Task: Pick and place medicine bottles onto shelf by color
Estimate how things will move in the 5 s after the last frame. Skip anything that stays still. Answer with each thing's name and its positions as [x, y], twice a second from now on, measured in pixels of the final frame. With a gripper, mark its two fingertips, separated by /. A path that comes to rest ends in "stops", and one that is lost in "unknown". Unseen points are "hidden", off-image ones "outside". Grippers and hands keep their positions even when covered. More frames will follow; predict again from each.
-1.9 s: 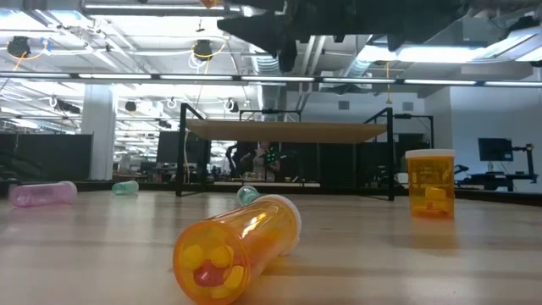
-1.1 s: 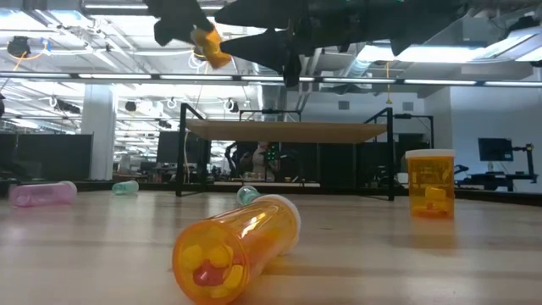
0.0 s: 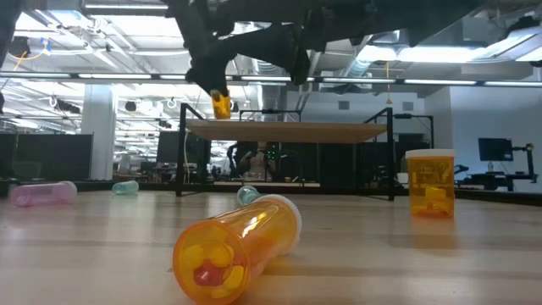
small orange pill bottle: [220, 103] [222, 109] [224, 113] stops
robot's left gripper: [216, 102]/[222, 98] [218, 114]/[225, 110] [219, 114]/[225, 109] [218, 113]/[226, 108] [222, 71]/[227, 64] [228, 29]/[231, 18] [230, 24]/[226, 8] [242, 41]/[236, 27] [247, 34]/[240, 23] outside [250, 25]/[238, 7]
robot's right gripper: [219, 13]/[226, 46] [219, 12]/[226, 45] [219, 12]/[226, 45] [219, 11]/[226, 45] [226, 32]/[233, 60] [308, 25]/[308, 43] outside/[369, 2] [370, 40]/[370, 54] [384, 35]/[383, 43] [394, 25]/[393, 35] [396, 25]/[394, 36]

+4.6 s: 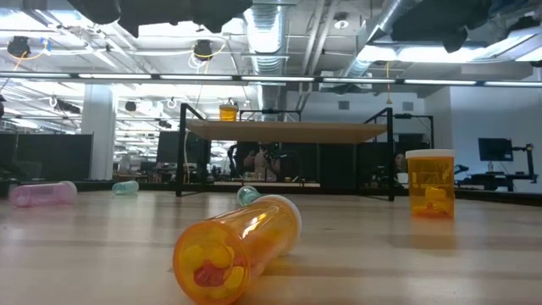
robot's left gripper: [251, 4]/outside [253, 19]/[238, 1] [251, 13]/outside [251, 12]/outside [249, 16]/outside [251, 19]/[237, 1] [252, 19]/[241, 3] [251, 28]/[243, 13] stops
robot's right gripper: [393, 29]/[392, 38] [402, 0]/[399, 13] [439, 22]/[434, 38] [433, 74]/[431, 98] [435, 110]/[433, 129] [438, 113]/[433, 132] [417, 121]/[416, 132] [425, 133]/[427, 153] [486, 146]/[478, 171] [468, 220]/[463, 219] [428, 207]/[431, 205]

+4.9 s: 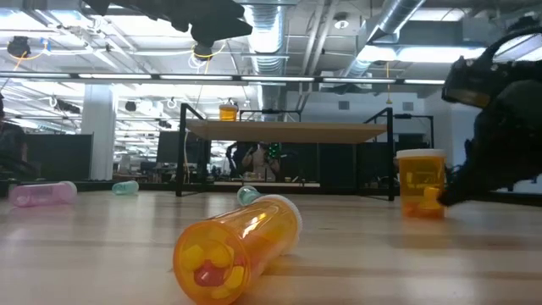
large orange pill bottle: [422, 183] [422, 183] [386, 153] [350, 123] [325, 103] [315, 97] [305, 91] [300, 86] [299, 83] stops
robot's left gripper: [251, 29]/[243, 14] [251, 29]/[243, 14] [251, 28]/[243, 13] [254, 26]/[242, 8] [286, 69]/[274, 55] [309, 79]/[299, 66] [312, 75]/[303, 61] [312, 73]/[304, 59] [314, 66]/[303, 49] [315, 63]/[302, 44] [313, 61]/[304, 49]
robot's right gripper: [438, 203]/[439, 202] [406, 213]/[412, 209] [403, 207]/[408, 206] [348, 163]/[358, 166] [301, 123]/[314, 126] [296, 121]/[309, 125] [286, 109]/[300, 116] [280, 101]/[293, 109] stops

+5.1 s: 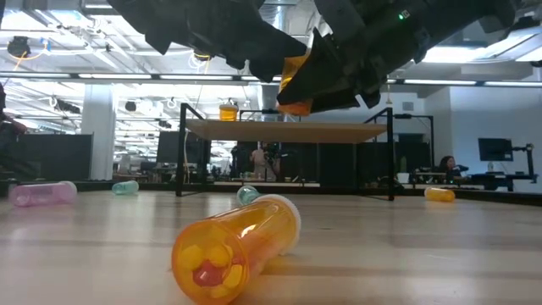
large orange pill bottle: [297, 83] [298, 91] [298, 92] [297, 92] [296, 92] [286, 81] [284, 101] [295, 166] [299, 192] stops
robot's left gripper: [312, 64]/[304, 53] [306, 79]/[298, 70] [298, 83]/[290, 74] [299, 82]/[290, 74] [299, 82]/[291, 73] [288, 79]/[279, 71] [253, 50]/[247, 43] [222, 29]/[212, 18] [225, 71]/[211, 59] [231, 74]/[216, 62] [233, 72]/[218, 60]
robot's right gripper: [280, 103]/[293, 111] [282, 109]/[296, 116] [283, 109]/[296, 116] [283, 108]/[296, 116] [282, 107]/[296, 115] [278, 95]/[294, 106] [294, 69]/[306, 85] [304, 81]/[316, 95] [329, 163]/[338, 165] [345, 184]/[357, 180] [373, 127]/[377, 145]

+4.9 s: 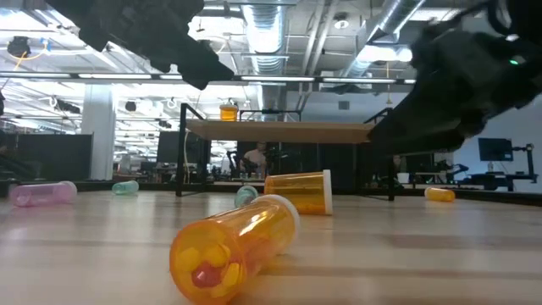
large orange pill bottle: [299, 192] [299, 192] [299, 192] [299, 192] [299, 192] [299, 192] [299, 192] [295, 192] [287, 192] [278, 192] [277, 184]
robot's right gripper: [369, 137]/[376, 152] [342, 135]/[349, 146] [327, 133]/[339, 148] [328, 136]/[339, 152] [319, 139]/[331, 152] [320, 157]/[335, 165] [318, 169]/[334, 178] [307, 205]/[321, 205] [301, 206]/[311, 205] [298, 191]/[307, 193] [296, 186]/[305, 188]

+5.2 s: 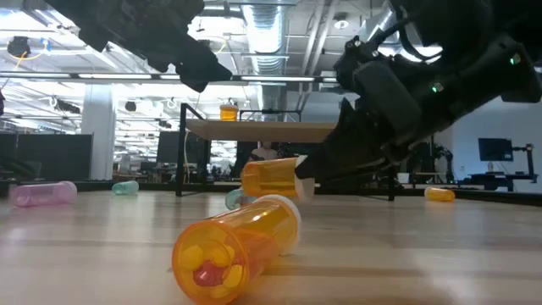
large orange pill bottle: [278, 178] [284, 125] [284, 82] [284, 64] [285, 61] [285, 59] [285, 57] [267, 12] hidden hidden hidden
robot's left gripper: [229, 74]/[214, 60] [229, 73]/[212, 59] [248, 38]/[228, 21] [272, 50]/[255, 33] [281, 69]/[268, 56] [279, 66]/[271, 59] [280, 63]/[271, 55] [265, 24]/[255, 12] outside outside outside
robot's right gripper: [298, 172]/[306, 177] [302, 112]/[310, 123] [303, 55]/[310, 73] [302, 53]/[309, 72] [304, 49]/[310, 68] [304, 49]/[310, 68] [303, 42]/[309, 67] outside/[341, 20] outside outside outside

